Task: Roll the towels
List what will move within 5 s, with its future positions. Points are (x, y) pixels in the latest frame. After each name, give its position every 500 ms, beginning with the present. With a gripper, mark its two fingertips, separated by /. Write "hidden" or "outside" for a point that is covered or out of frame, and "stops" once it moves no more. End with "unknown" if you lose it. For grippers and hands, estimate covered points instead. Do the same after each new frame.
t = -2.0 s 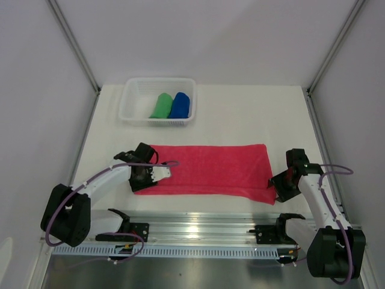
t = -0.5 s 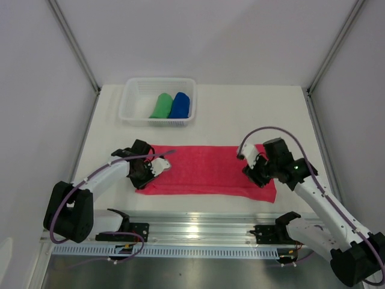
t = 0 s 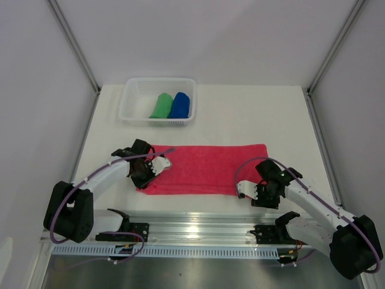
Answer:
red towel: (206, 171) (206, 171) (206, 171) (204, 171) (204, 168) (204, 165) (205, 162) (205, 161) (205, 161) (206, 159) (206, 158)
robot's left gripper: (145, 187)/(145, 187) (145, 187)/(145, 187) (144, 188)/(144, 188) (144, 181)/(144, 181) (141, 171)/(141, 171) (138, 164)/(138, 164) (138, 155)/(138, 155) (139, 153)/(139, 153) (140, 152)/(140, 152) (141, 153)/(141, 153) (140, 143)/(140, 143)
robot's right gripper: (267, 207)/(267, 199) (269, 205)/(269, 199) (269, 200)/(269, 200) (266, 194)/(266, 194) (270, 181)/(270, 181) (268, 163)/(268, 163) (270, 154)/(270, 154) (268, 149)/(268, 149) (268, 149)/(268, 149) (268, 147)/(268, 147) (270, 138)/(270, 138)

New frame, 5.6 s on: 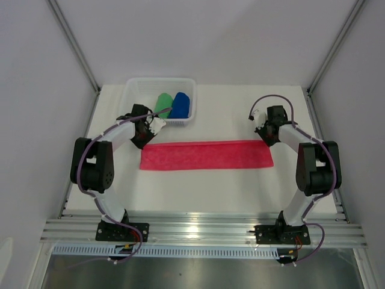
red towel: (206, 155) (206, 155) (206, 155) (206, 155) (204, 152) (203, 149) stops
robot's left gripper: (142, 147)/(142, 147) (138, 137)/(143, 141) (154, 151)/(157, 154) (150, 149)/(153, 152) (146, 143)/(151, 148) (144, 140)/(151, 146) (145, 145)/(151, 153) (136, 158)/(141, 168) (136, 164)/(140, 171) (133, 154)/(137, 155) (137, 158)/(140, 159)
robot's right gripper: (269, 142)/(269, 142) (268, 133)/(274, 130) (253, 139)/(254, 139) (238, 145)/(238, 145) (236, 140)/(236, 140) (238, 133)/(238, 133) (248, 126)/(253, 128) (260, 158)/(268, 165) (262, 160)/(269, 165) (265, 153)/(269, 156) (263, 153)/(266, 155)

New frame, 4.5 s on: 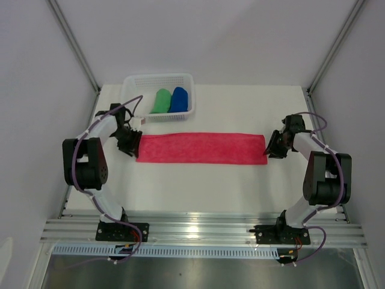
red towel: (202, 148) (202, 148) (202, 148) (202, 149) (201, 152) (199, 157) (199, 159) (199, 159) (216, 160) (223, 162) (215, 164)
robot's left gripper: (134, 156)/(138, 157) (137, 158)/(140, 159) (140, 158)/(140, 158) (140, 157)/(140, 157) (134, 158)/(134, 158) (131, 162)/(131, 162) (129, 169)/(133, 170) (129, 170)/(133, 170) (129, 166)/(134, 166) (130, 160)/(136, 161) (138, 161)/(143, 162)
robot's right gripper: (265, 154)/(269, 156) (262, 153)/(266, 155) (263, 156)/(265, 157) (265, 158)/(265, 158) (268, 160)/(268, 160) (269, 166)/(269, 166) (264, 170)/(270, 174) (263, 173)/(265, 176) (282, 170)/(282, 170) (281, 136)/(281, 136) (212, 151)/(212, 151)

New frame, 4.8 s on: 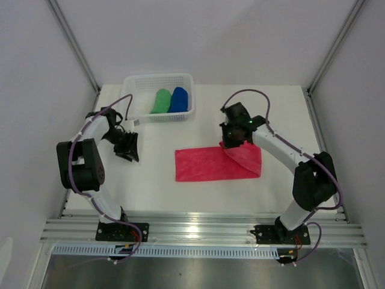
red towel: (220, 163) (208, 166) (205, 166) (203, 165) (203, 165) (203, 165) (203, 165) (202, 165) (202, 166) stops
robot's left gripper: (133, 161)/(139, 161) (158, 167)/(163, 168) (168, 164)/(173, 165) (168, 163)/(174, 163) (161, 152)/(168, 153) (170, 150)/(176, 152) (175, 151)/(177, 152) (177, 154)/(177, 154) (176, 154)/(176, 154) (172, 151)/(172, 151) (165, 152)/(172, 155)
robot's right gripper: (225, 147)/(225, 147) (196, 155)/(196, 155) (183, 152)/(183, 152) (179, 172)/(179, 172) (165, 176)/(175, 170) (221, 164)/(232, 165) (233, 177)/(242, 180) (230, 173)/(238, 176) (233, 176)/(233, 176) (232, 179)/(236, 181) (236, 149)/(240, 150)

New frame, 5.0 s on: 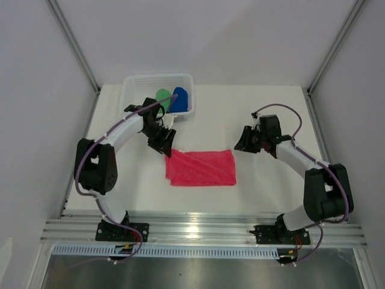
robot's left gripper: (164, 154)/(171, 157) (163, 173)/(171, 175) (170, 177)/(170, 177) (169, 176)/(169, 176) (165, 176)/(171, 178) (177, 166)/(181, 175) (186, 178)/(186, 183) (181, 157)/(180, 167) (172, 146)/(175, 152) (172, 160)/(183, 162) (181, 154)/(184, 154)
robot's right gripper: (235, 148)/(239, 149) (219, 154)/(223, 152) (220, 158)/(222, 157) (226, 153)/(226, 153) (224, 150)/(229, 149) (231, 147)/(238, 148) (233, 154)/(233, 154) (228, 186)/(230, 187) (229, 157)/(232, 157) (214, 148)/(220, 148) (205, 144)/(210, 145)

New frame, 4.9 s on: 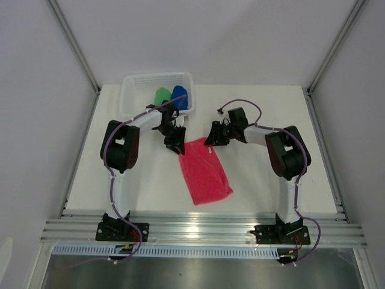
red towel: (205, 172) (207, 169) (209, 168) (209, 168) (208, 168) (207, 169) (206, 168) (206, 167) (205, 169) (205, 168) (206, 161)
robot's left gripper: (181, 154)/(184, 154) (183, 149)/(190, 149) (184, 158)/(189, 163) (191, 186)/(187, 199) (196, 190)/(193, 200) (191, 189)/(191, 189) (192, 185)/(192, 185) (193, 185)/(193, 185) (191, 191)/(191, 193) (190, 180)/(190, 181) (191, 154)/(191, 154)
robot's right gripper: (205, 144)/(210, 145) (222, 146)/(222, 146) (227, 136)/(232, 138) (241, 132)/(249, 129) (242, 147)/(249, 142) (233, 183)/(234, 174) (217, 195)/(216, 185) (214, 188)/(214, 188) (216, 192)/(216, 192) (217, 181)/(217, 181) (217, 155)/(217, 155)

